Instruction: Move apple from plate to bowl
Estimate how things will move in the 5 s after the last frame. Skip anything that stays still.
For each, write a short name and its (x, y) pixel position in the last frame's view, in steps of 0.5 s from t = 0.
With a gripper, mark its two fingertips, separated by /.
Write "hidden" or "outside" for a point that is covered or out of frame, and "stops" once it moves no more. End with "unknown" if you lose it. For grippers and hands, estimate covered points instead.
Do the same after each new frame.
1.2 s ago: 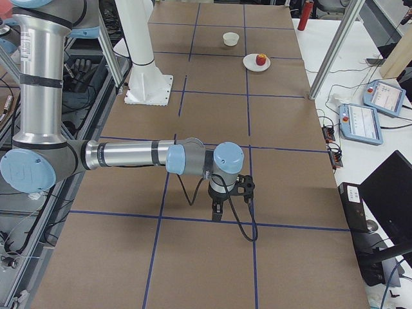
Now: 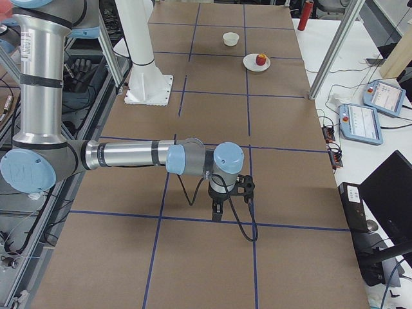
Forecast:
red-yellow apple: (261, 60) (261, 60) (261, 60) (261, 60) (261, 60) (261, 60) (261, 60) (262, 56) (264, 49) (252, 38) (238, 27)
right gripper: outside (234, 32)/(234, 28) (244, 45)/(243, 40) (254, 54)/(251, 50) (260, 59)/(257, 54) (262, 61)/(259, 56) (263, 62)/(260, 57) (264, 59)/(262, 55) (266, 53)/(264, 48) (254, 42)/(252, 37) (239, 30)/(237, 26)

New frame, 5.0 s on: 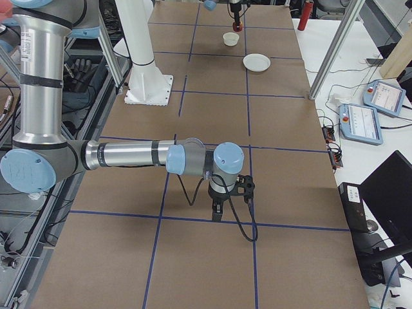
red-yellow apple: (238, 26) (236, 30) (235, 34) (233, 38) stops
right gripper: (238, 30)/(236, 26) (236, 32)/(234, 28) (234, 34)/(232, 30) (232, 37)/(230, 33) outside outside outside outside outside outside outside

